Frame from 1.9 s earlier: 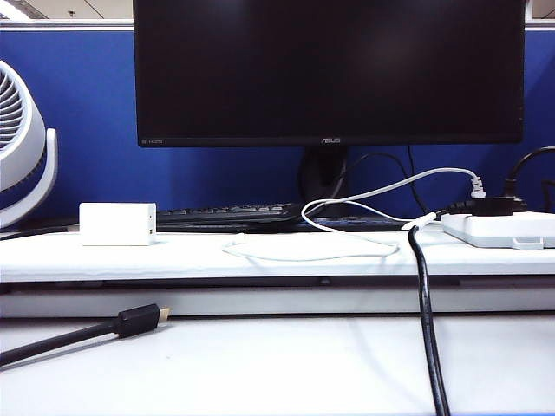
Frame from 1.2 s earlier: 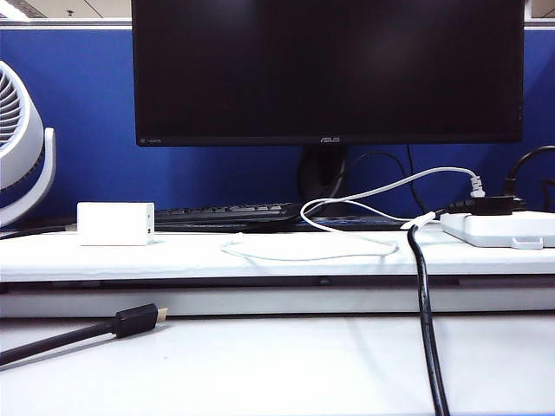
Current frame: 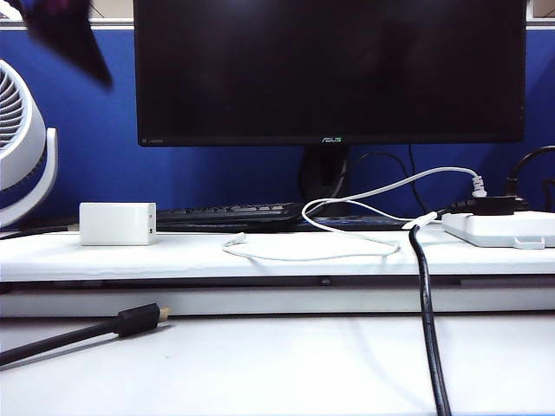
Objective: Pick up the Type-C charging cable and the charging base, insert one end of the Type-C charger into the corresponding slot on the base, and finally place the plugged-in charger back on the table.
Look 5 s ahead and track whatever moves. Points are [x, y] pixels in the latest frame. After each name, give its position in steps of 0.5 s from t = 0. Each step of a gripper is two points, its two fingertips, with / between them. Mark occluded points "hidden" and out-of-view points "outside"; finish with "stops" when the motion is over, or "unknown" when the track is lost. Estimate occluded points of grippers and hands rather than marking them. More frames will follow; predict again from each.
white charging base: [117, 224] [117, 224] [117, 224] [117, 224] [117, 224] [117, 224] [136, 137] [135, 42] [129, 13] [125, 3] [122, 4]
robot's left gripper: [107, 95]/[107, 95] [114, 172]/[109, 183] [132, 175]/[121, 193] [133, 217]/[120, 233] [132, 218]/[121, 234] [131, 232]/[127, 238] [147, 149]/[149, 154] [141, 36]/[151, 34] [131, 7]/[143, 6] [130, 8]/[141, 7] [126, 10]/[137, 9]
robot's right gripper: outside outside outside outside outside outside [400, 37]/[401, 38] [293, 114]/[294, 114] [267, 118]/[268, 119] [224, 184]/[247, 215] [233, 184]/[256, 211]

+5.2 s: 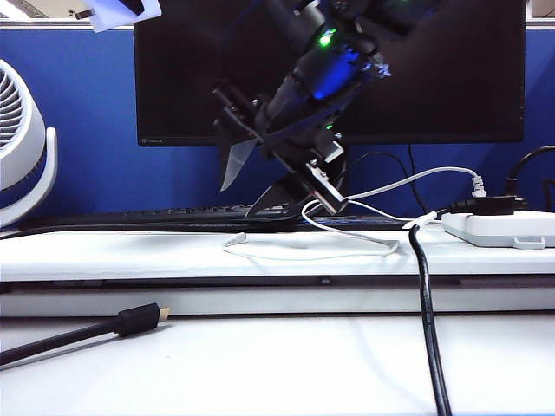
white Type-C cable: [323, 234] [323, 234] [314, 233] [296, 231] [288, 230] [289, 230] [289, 231] [315, 229] [335, 229] [330, 231] [330, 231]
robot's right gripper: [223, 188]/[247, 215] [228, 208]/[256, 233] [214, 222]/[240, 245] [232, 239]/[233, 239] [223, 193]/[224, 193] [188, 216]/[189, 216] [204, 252]/[205, 253] [270, 249]/[271, 249] [278, 198]/[279, 198] [262, 203]/[281, 213] [252, 209]/[271, 222]

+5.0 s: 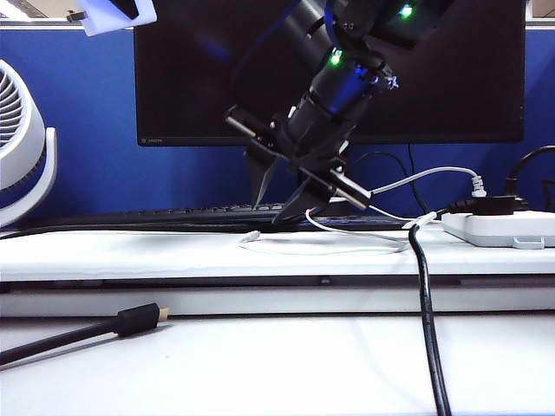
robot's right gripper: [253, 208]/[271, 221] [237, 217]/[258, 234] [243, 124]/[272, 139] [235, 186]/[275, 207] [222, 206]/[263, 226] [228, 220]/[269, 239] [229, 227]/[263, 244] [236, 226]/[270, 243] [246, 232]/[268, 243] stops

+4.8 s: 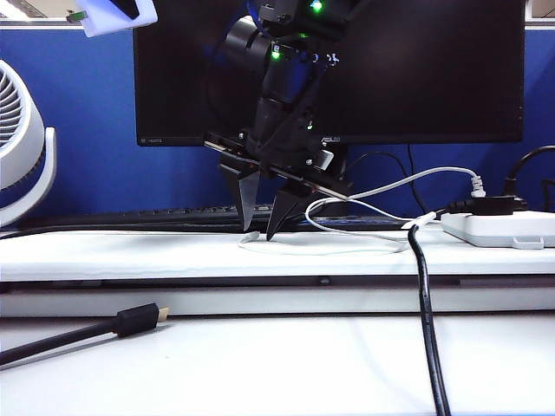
white charging base: [117, 8] [118, 8] [119, 8] [120, 8] [120, 8] [120, 8] [120, 8] [121, 8] [122, 7] [133, 2] hidden
white Type-C cable: [330, 231] [330, 231] [330, 231] [330, 231] [330, 231] [330, 231] [330, 231] [336, 231] [357, 225] [377, 183] [421, 152]
robot's left gripper: [120, 17]/[131, 14] [121, 17]/[132, 13] [125, 15]/[135, 11] [122, 18]/[133, 13] [122, 18]/[133, 13] [122, 18]/[133, 13] [123, 17]/[134, 12] [123, 17]/[134, 12] [124, 17]/[134, 12] [135, 9]/[145, 0] outside
robot's right gripper: [243, 234]/[266, 245] [240, 233]/[264, 243] [253, 234]/[277, 243] [241, 234]/[273, 243] [243, 235]/[272, 244] [228, 235]/[255, 246] [230, 235]/[257, 246] [250, 245]/[252, 246] [301, 230]/[304, 230] [354, 72]/[357, 72] outside

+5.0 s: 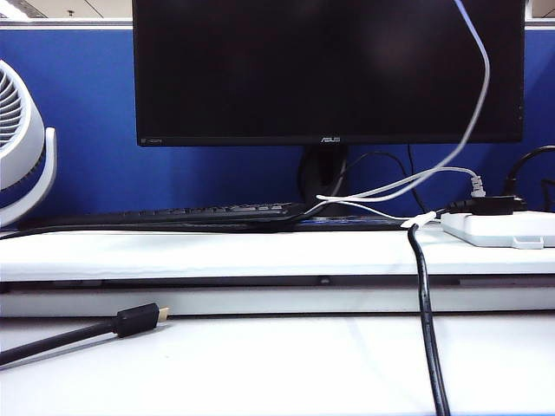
white Type-C cable: [425, 149] [392, 139] [366, 128] [352, 120] [355, 121] [354, 123] [347, 121] [344, 117] [339, 116] stops

